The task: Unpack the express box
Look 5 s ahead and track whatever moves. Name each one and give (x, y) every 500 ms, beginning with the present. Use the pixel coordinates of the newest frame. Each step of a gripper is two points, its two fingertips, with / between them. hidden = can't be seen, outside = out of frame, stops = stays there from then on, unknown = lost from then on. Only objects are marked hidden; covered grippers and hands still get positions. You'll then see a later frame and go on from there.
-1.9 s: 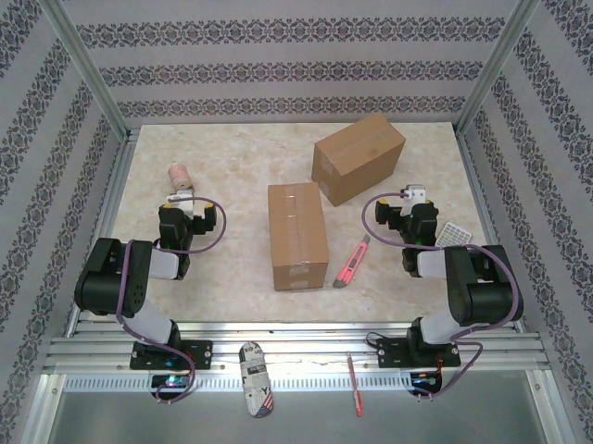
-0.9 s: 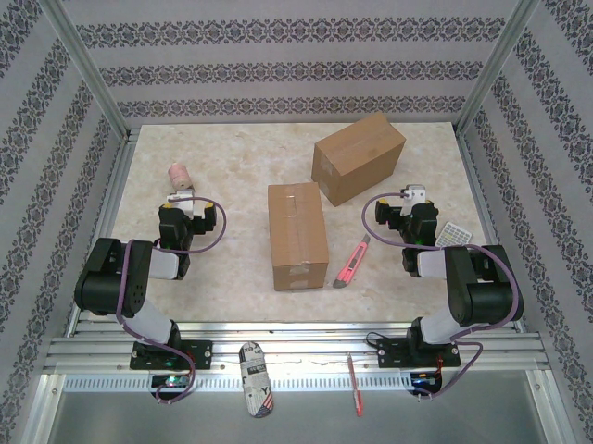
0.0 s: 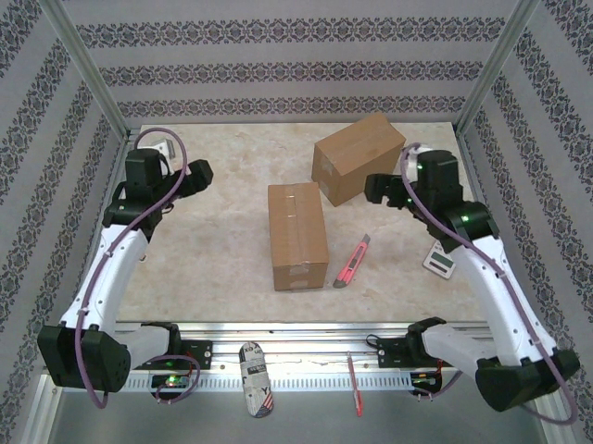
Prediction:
taped brown cardboard box: (297, 236) (297, 236) (296, 236) (290, 236) (283, 230) (277, 222) stops
robot's left gripper: (178, 178)/(206, 168) (219, 214)/(244, 206) (245, 217)/(269, 210) (256, 228)/(278, 221) (253, 230)/(276, 223) (248, 223)/(273, 217) (245, 213)/(274, 209) (241, 205)/(270, 204) (241, 200)/(270, 200) stops
robot's right gripper: (372, 181)/(408, 183) (317, 206)/(346, 207) (308, 209)/(332, 212) (294, 211)/(311, 215) (280, 199)/(294, 203) (271, 190)/(291, 196) (280, 182)/(303, 189) (331, 205)/(356, 211) (341, 262)/(363, 271) (334, 267)/(354, 275) (338, 272)/(352, 279)

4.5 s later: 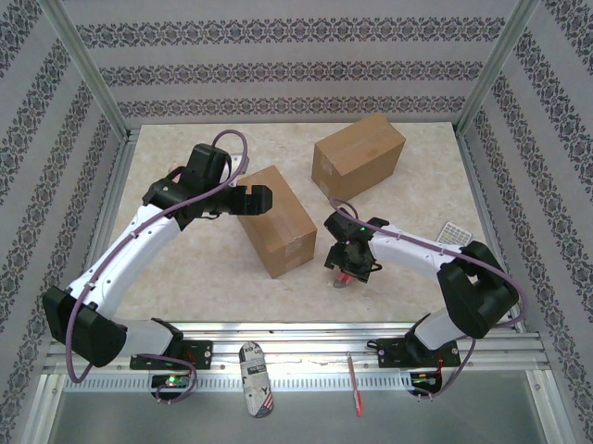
pink utility knife: (351, 263) (352, 262) (352, 262) (352, 255) (349, 222) (335, 212) (327, 211) (325, 206) (324, 189) (323, 173) (317, 163)
robot's left gripper: (241, 200)/(269, 201) (241, 199)/(269, 200) (241, 200)/(269, 201) (254, 201)/(278, 203) (287, 201)/(307, 205) (313, 197)/(331, 201) (322, 194)/(333, 195) (328, 194)/(330, 194) (326, 190)/(328, 190) (319, 154)/(320, 154) (316, 142)/(316, 142)
robot's right gripper: (334, 266)/(354, 275) (337, 272)/(352, 279) (341, 274)/(351, 278) (343, 263)/(352, 266) (346, 237)/(355, 237) (330, 234)/(338, 232) (323, 233)/(330, 231) (321, 230)/(328, 228) (313, 228)/(334, 221) (328, 204)/(345, 193) (317, 178)/(324, 175)

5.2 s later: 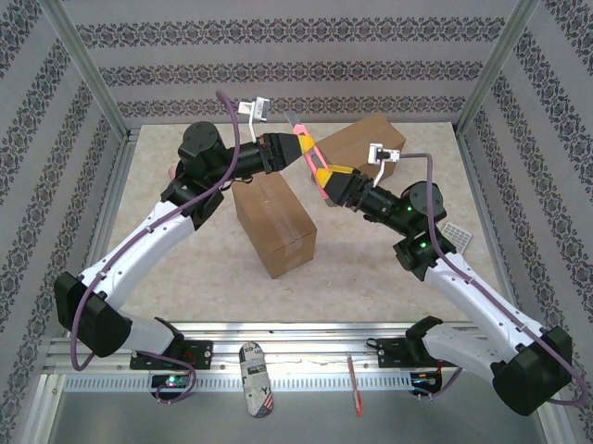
pink utility knife: (313, 160) (313, 159) (313, 157) (313, 157) (314, 160) (308, 163) (294, 169) (284, 170) hidden hidden hidden
robot's left gripper: (312, 141)/(312, 141) (311, 140)/(311, 140) (310, 138)/(310, 138) (308, 136)/(309, 136) (295, 139)/(304, 139) (231, 170)/(251, 162) (231, 210)/(248, 199) (235, 211)/(250, 200) (239, 214)/(251, 202) stops
robot's right gripper: (318, 172)/(322, 169) (308, 171)/(309, 169) (313, 164)/(313, 162) (311, 162)/(311, 161) (315, 162)/(316, 162) (308, 170)/(311, 169) (292, 178)/(297, 177) (279, 178)/(284, 176) (270, 185)/(275, 182) (266, 192)/(271, 189) (264, 193)/(269, 190)

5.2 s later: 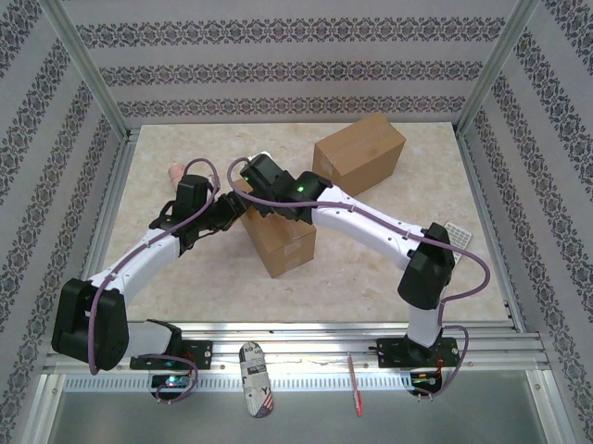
robot's right gripper: (264, 194)/(269, 192) (265, 194)/(270, 192) (265, 195)/(269, 193) (266, 199)/(271, 197) (265, 202)/(270, 201) (266, 208)/(271, 206) (272, 215)/(277, 213) (277, 223)/(281, 221) (281, 228)/(286, 227) (284, 235)/(289, 233) (289, 245)/(294, 243)

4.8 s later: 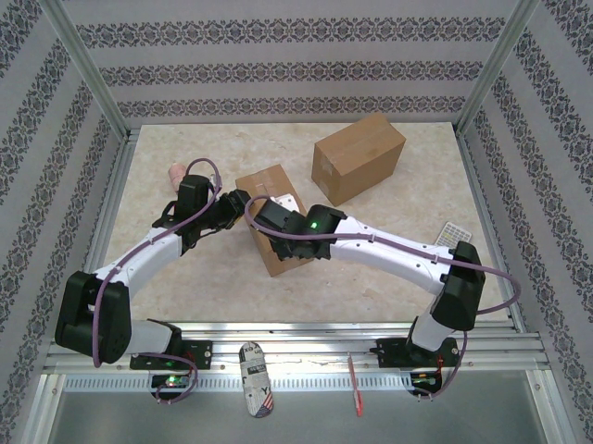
pink utility knife: hidden (293, 245) (297, 258) (302, 269) (304, 278) (317, 279) (338, 277) (351, 271) (329, 260) (322, 249) (328, 236)
robot's left gripper: (244, 211)/(252, 202) (244, 211)/(253, 202) (247, 212)/(255, 203) (247, 212)/(255, 203) (247, 212)/(255, 203) (247, 212)/(255, 203) (243, 211)/(255, 198) (225, 169)/(239, 161) (233, 162)/(246, 157) (230, 187)/(243, 182) (222, 202)/(235, 197)
robot's right gripper: (286, 240)/(291, 239) (292, 251)/(297, 249) (296, 263)/(301, 261) (301, 274)/(306, 272) (304, 282)/(309, 281) (307, 291)/(312, 290) (329, 301)/(334, 299) (358, 271)/(363, 271) (334, 259)/(339, 259) (327, 248)/(332, 248) (336, 232)/(340, 232)

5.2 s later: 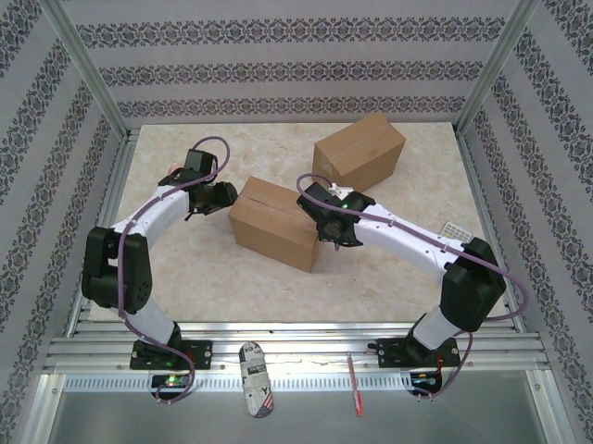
pink utility knife: (332, 230) (354, 231) (356, 205) (334, 183) (314, 181) (311, 179) (309, 177) (311, 178) (310, 176) (320, 178) (339, 182)
robot's left gripper: (220, 204)/(233, 199) (198, 182)/(219, 174) (235, 161)/(252, 159) (293, 159)/(292, 169) (316, 155)/(312, 166) (316, 156)/(314, 162) (315, 156)/(315, 157) (317, 158)/(317, 159) (318, 158)/(318, 159) (319, 156)/(317, 163) (282, 157)/(301, 166)
robot's right gripper: (336, 229)/(341, 229) (359, 230)/(363, 231) (355, 208)/(359, 208) (331, 194)/(333, 192) (303, 200)/(304, 199) (302, 193)/(303, 191) (301, 191)/(302, 189) (305, 202)/(308, 197) (302, 199)/(304, 196) (304, 192)/(305, 191) (332, 195)/(333, 194)

